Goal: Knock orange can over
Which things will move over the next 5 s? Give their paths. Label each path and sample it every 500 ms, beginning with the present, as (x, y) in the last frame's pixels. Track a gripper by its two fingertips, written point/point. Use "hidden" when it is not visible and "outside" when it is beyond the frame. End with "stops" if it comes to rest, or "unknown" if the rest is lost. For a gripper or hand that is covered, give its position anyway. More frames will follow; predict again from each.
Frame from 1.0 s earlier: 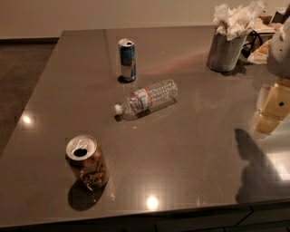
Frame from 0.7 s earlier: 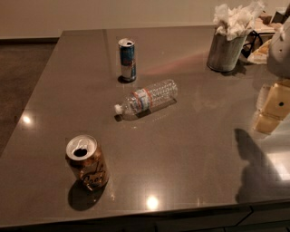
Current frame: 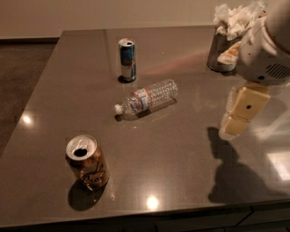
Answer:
orange soda can: (88, 163) (88, 163) (88, 163) (88, 163) (88, 163) (88, 163) (88, 163) (95, 157) (101, 152) (129, 135) (152, 128)
robot gripper: (226, 136)/(220, 60) (191, 147)/(183, 68) (161, 162)/(152, 79) (137, 178)/(130, 93) (116, 187)/(112, 104) (96, 192)/(96, 113) (77, 198)/(80, 123) (80, 181)/(82, 125) (83, 164)/(85, 128) (112, 147)/(111, 115) (138, 141)/(135, 110)

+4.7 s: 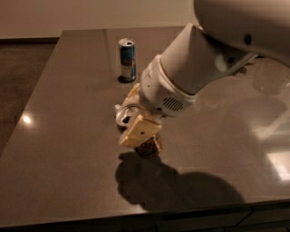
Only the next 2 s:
orange soda can: (139, 131) (158, 126) (169, 125) (174, 126) (174, 127)
robot gripper: (123, 143)/(121, 111) (146, 139)/(143, 109) (158, 139)/(155, 109) (163, 140)/(160, 111) (163, 142)/(160, 113)

